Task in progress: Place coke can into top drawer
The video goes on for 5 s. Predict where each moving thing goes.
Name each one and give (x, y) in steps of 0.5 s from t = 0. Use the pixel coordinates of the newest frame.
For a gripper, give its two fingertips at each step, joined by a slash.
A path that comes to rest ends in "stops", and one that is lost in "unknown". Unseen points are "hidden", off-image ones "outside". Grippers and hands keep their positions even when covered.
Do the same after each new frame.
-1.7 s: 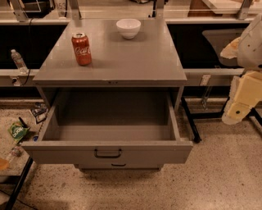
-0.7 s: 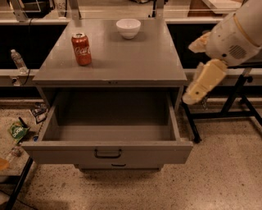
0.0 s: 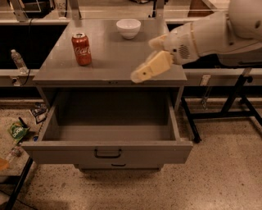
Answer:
robot gripper with yellow fingers: (134, 78)/(150, 43) (127, 74)/(144, 41) (120, 69)/(138, 39) (102, 64)/(122, 35) (86, 61)/(110, 34) (82, 57)/(110, 30) (83, 56)/(111, 29) (84, 55)/(111, 30) (82, 55)/(107, 32) (77, 53)/(94, 36) (78, 50)/(90, 37)

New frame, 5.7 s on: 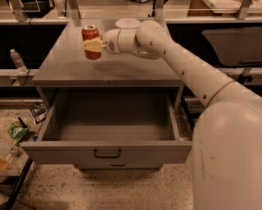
red coke can: (92, 42) (94, 49) (93, 61) (90, 75) (88, 80) (89, 97) (89, 109) (90, 116) (93, 121) stops
robot gripper with yellow fingers: (84, 46)/(88, 38) (86, 52)/(90, 43) (84, 65)/(89, 55) (82, 81)/(87, 69) (81, 87)/(85, 74) (82, 103)/(86, 90) (83, 116)/(86, 102) (84, 123)/(87, 110) (87, 128)/(90, 114) (87, 130)/(91, 115) (89, 133)/(100, 108)

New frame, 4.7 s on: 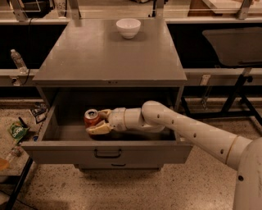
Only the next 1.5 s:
red coke can: (93, 122) (94, 121) (97, 118) (102, 108)
robot gripper with yellow fingers: (88, 131)/(91, 115) (91, 130)/(102, 106) (95, 119)/(107, 99) (103, 116)/(117, 91)

